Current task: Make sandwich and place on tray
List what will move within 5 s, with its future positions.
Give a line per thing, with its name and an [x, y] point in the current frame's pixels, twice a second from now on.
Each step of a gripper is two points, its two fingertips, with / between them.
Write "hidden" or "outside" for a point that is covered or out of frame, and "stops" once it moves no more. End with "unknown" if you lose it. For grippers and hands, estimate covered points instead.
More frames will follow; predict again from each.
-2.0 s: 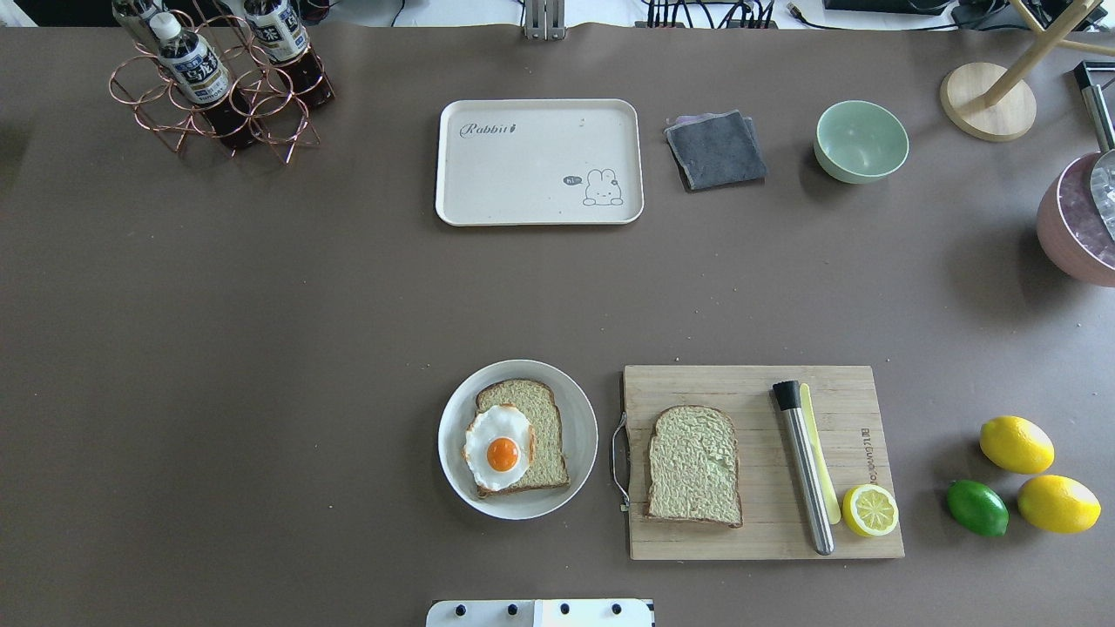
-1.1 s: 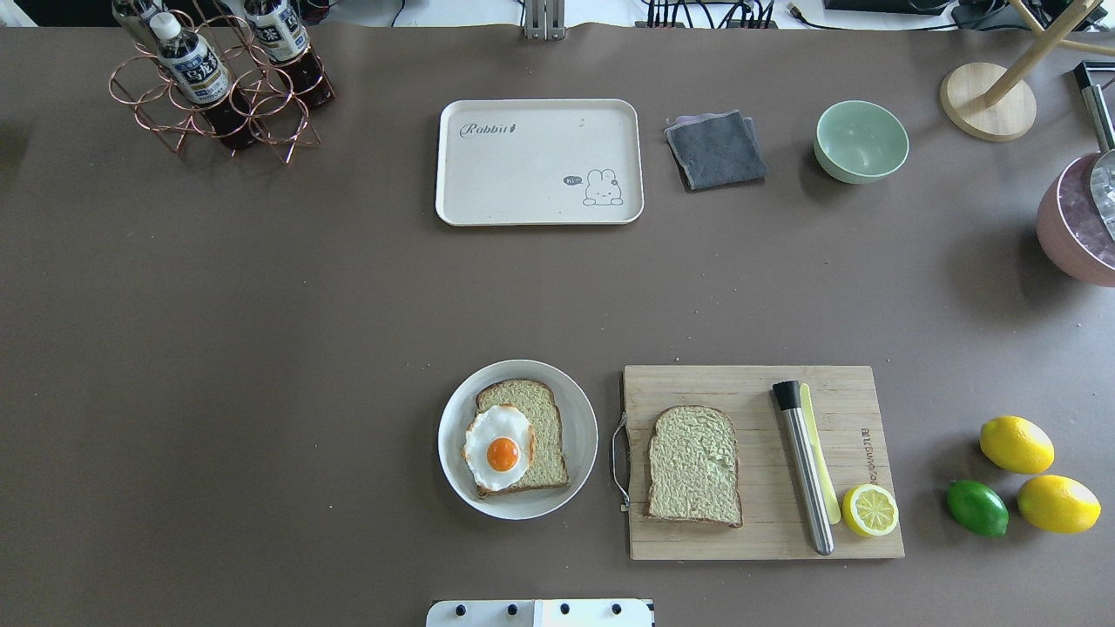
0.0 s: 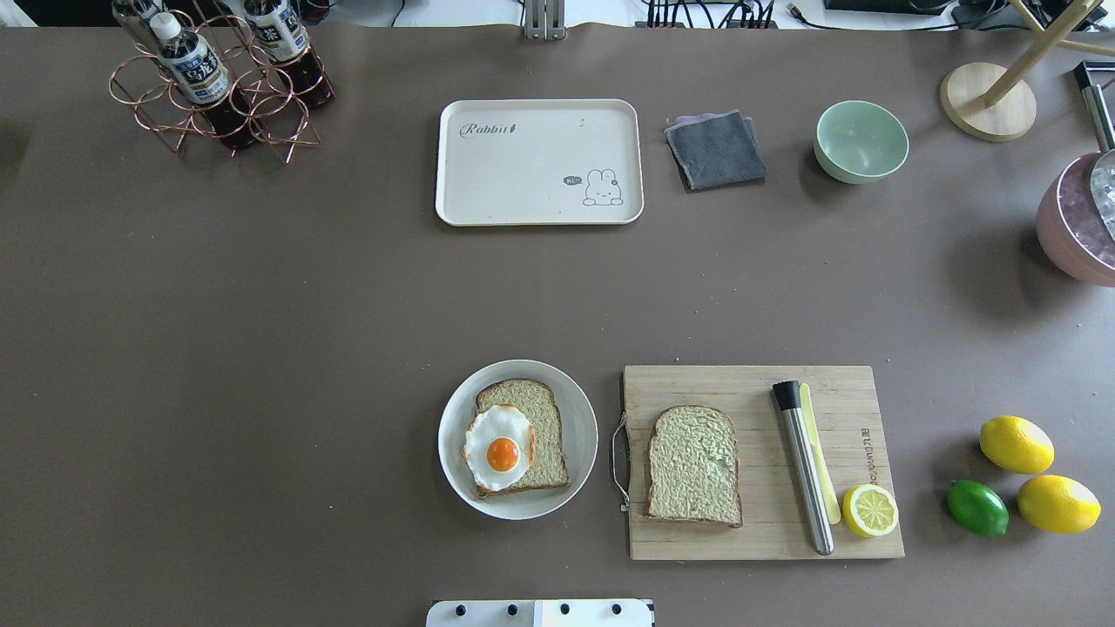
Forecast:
plain bread slice: [693, 467] [693, 467] [693, 467] [693, 467] [693, 467] [693, 467] [695, 466] [697, 464] [700, 462] [698, 452] [650, 434]
steel muddler with black tip: [805, 467] [805, 467] [805, 467] [805, 467] [805, 467] [805, 467] [802, 467] [796, 467] [790, 467] [782, 468] [771, 470]
robot's left gripper: outside [27, 154]/[83, 160] [173, 190]/[230, 178] [231, 228]/[287, 208] [236, 232]/[292, 212] [237, 233]/[294, 214] [241, 238]/[298, 220] stops
robot's right gripper: outside [1088, 186]/outside [949, 212]/[1000, 226] [798, 316]/[853, 338] [718, 420]/[777, 432] [701, 456]/[761, 463] [701, 465]/[760, 471] [706, 469]/[744, 473] [722, 465]/[730, 466] [722, 450]/[726, 450] [683, 436]/[686, 437]

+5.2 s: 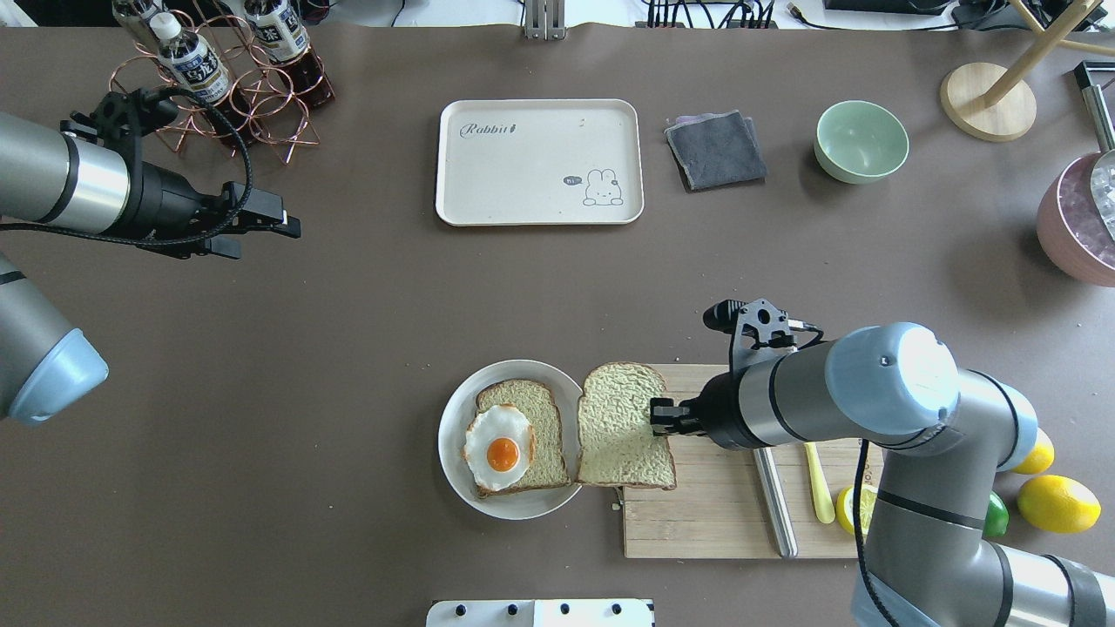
plain bread slice: [625, 427] [539, 425] [509, 423] [507, 424] [507, 425] [507, 425] [507, 425] [507, 425] [505, 427] [509, 444] [523, 426]
robot's left gripper: [241, 244]/[297, 226] [252, 254]/[309, 237] [255, 258]/[312, 242] [256, 258]/[313, 242] [275, 271]/[331, 256] [342, 341]/[393, 333] [411, 417]/[434, 415] [427, 451]/[447, 450] [429, 462]/[446, 461] [442, 459]/[444, 459] [452, 439]/[454, 439]
robot's right gripper: [651, 428]/[655, 429] [564, 422]/[568, 422] [536, 420]/[540, 421] [528, 422]/[551, 422] [527, 380]/[597, 387] [584, 310]/[657, 328] [641, 266]/[711, 290] [650, 260]/[720, 285] stops

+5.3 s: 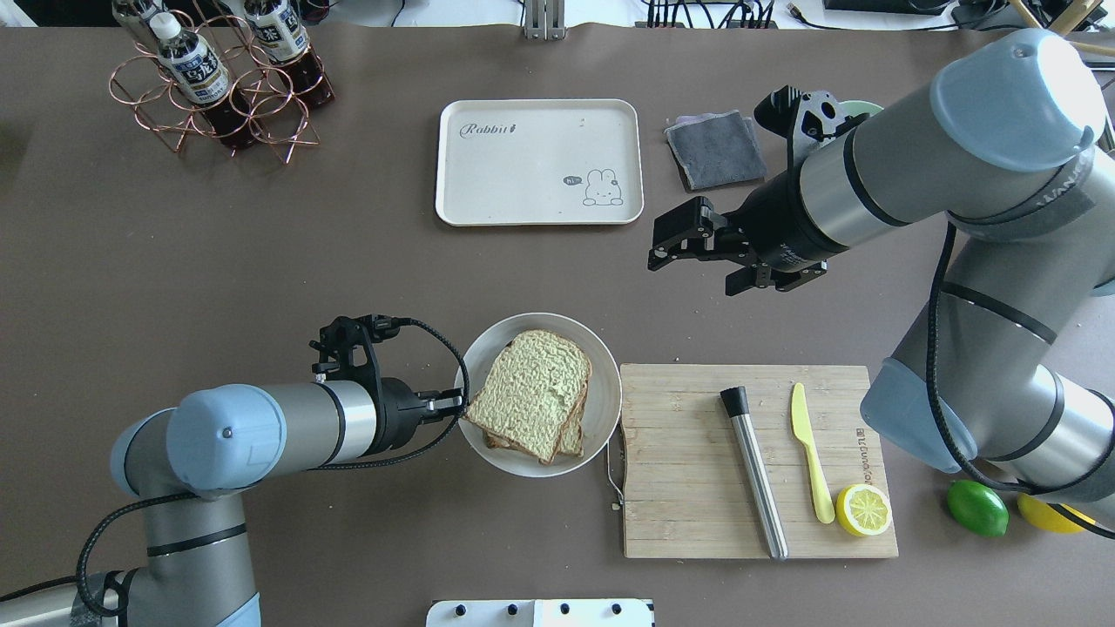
plain bread slice: [530, 395] [564, 287] [564, 207] [564, 126] [531, 118] [543, 126] [551, 138] stops
white round plate: [537, 394] [568, 291] [564, 211] [561, 132] [529, 121] [542, 131] [552, 150] stops
bread slice with egg topping: [538, 397] [569, 295] [567, 217] [565, 140] [532, 130] [546, 139] [557, 154] stops
fried egg: hidden [549, 305] [550, 226] [551, 147] [519, 137] [532, 145] [542, 159] stops
robot's left gripper: [459, 406]/[461, 405] [496, 315]/[498, 314] [517, 201]/[519, 199] [481, 162]/[483, 161] [482, 166]/[484, 165] [502, 184]/[503, 183] [474, 188]/[491, 175] [407, 168]/[451, 128] [289, 161]/[345, 127] [149, 132]/[220, 125] outside/[57, 172]
robot's right gripper: [653, 262]/[722, 287] [654, 263]/[724, 289] [654, 264]/[723, 289] [651, 263]/[720, 287] [651, 261]/[720, 284] [651, 260]/[720, 283] [652, 257]/[721, 280] [666, 229]/[735, 254] [779, 171]/[845, 190] [982, 135]/[1050, 135] outside

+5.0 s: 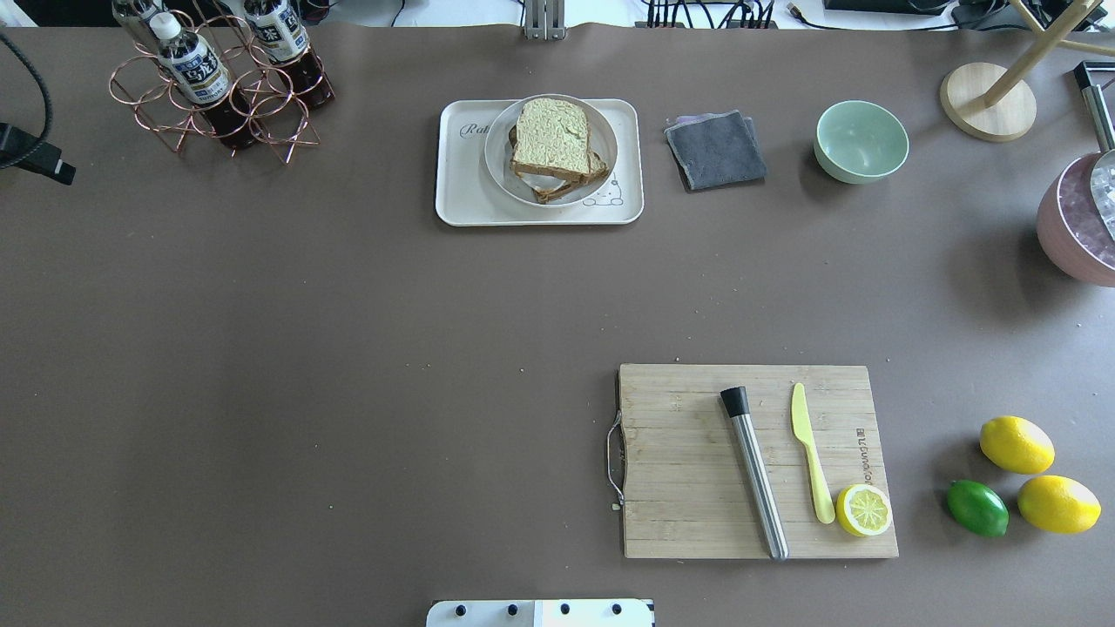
robot's left gripper: outside/[55, 172] outside outside outside outside outside outside outside outside stops

